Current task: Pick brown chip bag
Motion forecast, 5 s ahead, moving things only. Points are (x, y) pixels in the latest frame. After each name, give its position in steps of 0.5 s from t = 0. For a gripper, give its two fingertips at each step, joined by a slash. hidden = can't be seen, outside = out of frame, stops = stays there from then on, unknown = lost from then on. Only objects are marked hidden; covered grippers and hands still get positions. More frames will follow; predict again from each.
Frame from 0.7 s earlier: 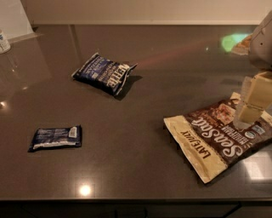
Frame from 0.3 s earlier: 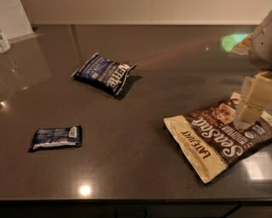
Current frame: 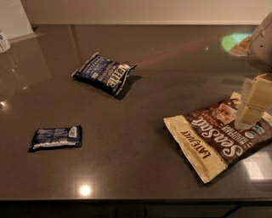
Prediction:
brown chip bag: (219, 133) (219, 133) (219, 133) (219, 133) (219, 133) (219, 133) (219, 133) (219, 133) (219, 133) (220, 131) (220, 127)
robot gripper: (230, 52)/(241, 127) (228, 62)/(248, 134) (228, 70)/(255, 139) (227, 77)/(261, 144) (227, 84)/(268, 148) (228, 86)/(270, 147) (227, 88)/(270, 148) (226, 90)/(268, 147) (225, 94)/(265, 146) (228, 99)/(258, 139) (233, 100)/(252, 126)

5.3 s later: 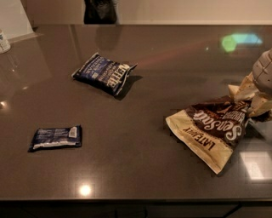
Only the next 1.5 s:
brown chip bag: (220, 124) (215, 114) (211, 98) (208, 86)
robot gripper: (236, 101)/(248, 116) (235, 92)/(244, 104) (235, 78)/(241, 88) (235, 68)/(240, 77)

